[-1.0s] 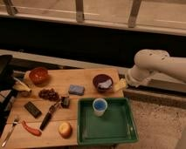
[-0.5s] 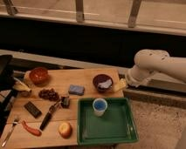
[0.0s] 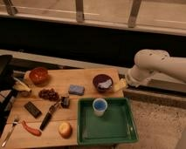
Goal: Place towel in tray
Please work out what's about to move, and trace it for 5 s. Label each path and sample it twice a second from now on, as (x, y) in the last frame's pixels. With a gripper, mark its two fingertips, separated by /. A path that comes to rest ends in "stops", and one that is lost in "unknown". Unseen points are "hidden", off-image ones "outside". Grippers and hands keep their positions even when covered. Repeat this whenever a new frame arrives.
light blue towel: (105, 85) (105, 85) (105, 85) (105, 85) (105, 85) (105, 85) (105, 85) (105, 85) (105, 85) (105, 85) (100, 85)
purple bowl: (103, 83) (103, 83) (103, 83) (103, 83) (103, 83) (103, 83) (103, 83) (103, 83) (103, 83) (103, 83) (97, 83)
robot's right gripper: (117, 89)/(136, 84) (117, 89)/(136, 84) (117, 89)/(136, 84) (116, 84)/(135, 78) (111, 74)/(128, 67) (107, 71)/(123, 66) (107, 72)/(123, 66) (104, 77)/(119, 71) (101, 81)/(115, 76) (101, 83)/(114, 80) (105, 82)/(110, 81)

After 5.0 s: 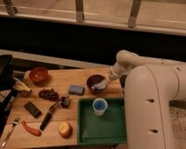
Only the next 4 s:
light blue towel: (100, 85) (101, 84) (104, 80) (117, 79) (125, 89) (121, 100) (124, 115) (121, 114) (119, 113)
robot's right gripper: (105, 82)/(110, 81) (108, 79)/(109, 79) (111, 73)/(111, 73) (123, 74)/(124, 73) (131, 82)/(132, 82) (127, 93)/(128, 93) (125, 107)/(132, 106) (125, 108)/(132, 107) (120, 105)/(128, 104)

